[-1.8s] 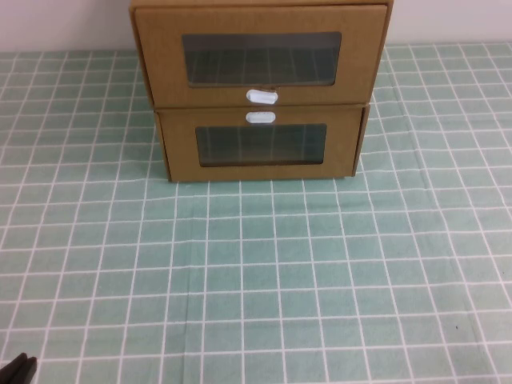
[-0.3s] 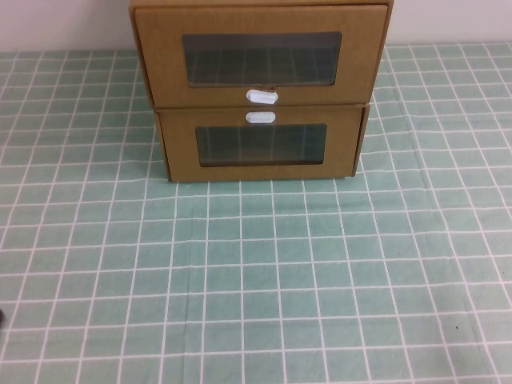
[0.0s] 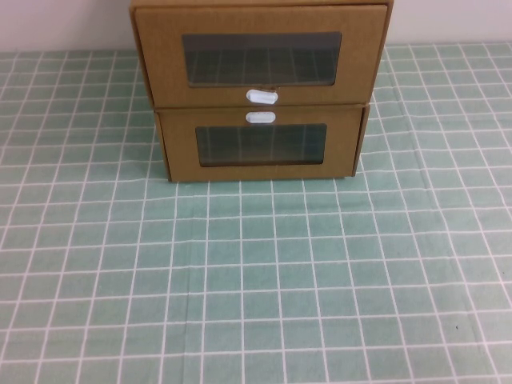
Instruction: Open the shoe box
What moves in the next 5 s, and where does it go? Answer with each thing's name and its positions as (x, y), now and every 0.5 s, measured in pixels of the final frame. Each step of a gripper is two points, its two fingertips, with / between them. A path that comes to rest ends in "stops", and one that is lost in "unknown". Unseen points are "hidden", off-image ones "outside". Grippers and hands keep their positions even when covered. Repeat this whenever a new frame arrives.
brown cardboard shoe box drawer with window: (262, 58) (262, 58) (262, 58) (262, 58) (262, 58) (263, 62) (263, 66) (264, 68) (265, 67) (263, 64) (262, 61)
right gripper: outside outside outside outside (386, 56)/(399, 122) (347, 66)/(352, 120) (308, 76)/(305, 118) (274, 87)/(265, 115) (262, 97)/(259, 110) (267, 96)/(262, 115) (270, 103)/(264, 124)

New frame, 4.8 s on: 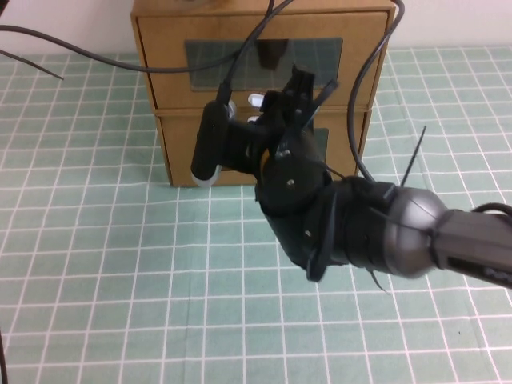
brown cardboard shoe box drawer with window: (262, 62) (262, 60) (261, 58) (260, 55) (263, 64) (261, 63) (261, 62) (261, 63) (264, 69) (267, 99) (267, 111)
right gripper: (270, 95)/(264, 118) (269, 115)/(263, 134) (267, 134)/(262, 150) (265, 154)/(261, 166) (263, 107)/(259, 120) (264, 89)/(258, 109) (262, 89)/(258, 107) (260, 94)/(258, 107) (262, 110)/(260, 121) (264, 171)/(262, 183) (266, 186)/(237, 240)

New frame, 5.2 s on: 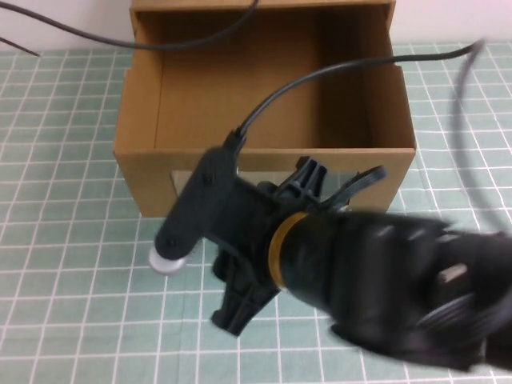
left gripper: outside outside outside outside outside outside (2, 326)/(13, 330) (12, 345)/(24, 349) (14, 350)/(26, 354) stops
right gripper: (266, 187)/(219, 268) (267, 64)/(253, 126) outside outside outside outside outside outside outside outside outside

